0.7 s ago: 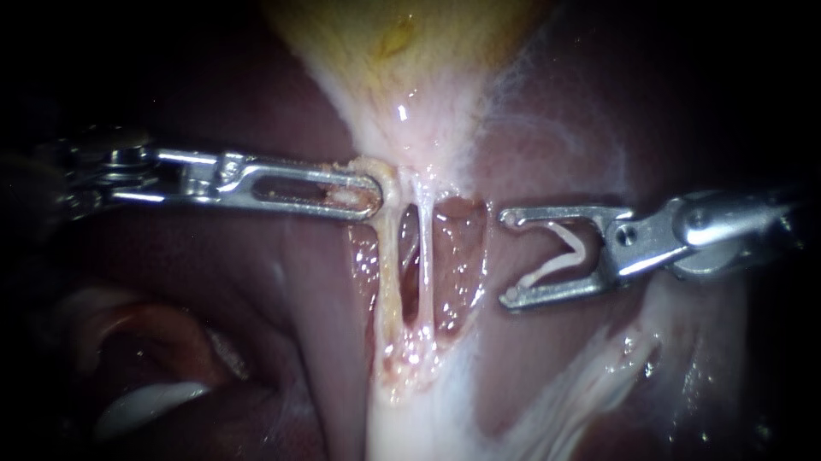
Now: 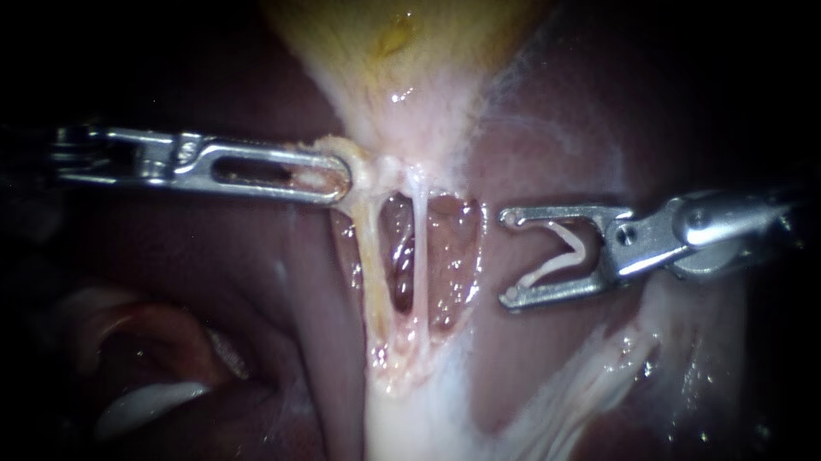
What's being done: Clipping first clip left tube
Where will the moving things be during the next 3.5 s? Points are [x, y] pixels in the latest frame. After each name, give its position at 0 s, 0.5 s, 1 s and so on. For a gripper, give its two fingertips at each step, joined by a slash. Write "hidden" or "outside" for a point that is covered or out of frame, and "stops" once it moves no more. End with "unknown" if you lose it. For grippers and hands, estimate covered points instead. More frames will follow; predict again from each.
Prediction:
white surgical clip: [549, 255] [510, 266] [470, 277] [434, 292] [402, 312] [371, 331] [357, 336] [357, 331]
yellowish tissue tube: [372, 256] [368, 256] [364, 256] [361, 256] stops
right gripper: [502, 216]/[500, 302] [465, 229]/[462, 312] [428, 242]/[423, 322] [392, 258]/[388, 335] [359, 280]/[357, 353] [326, 301]/[327, 371] [313, 316]/[314, 366] [312, 327]/[313, 347]

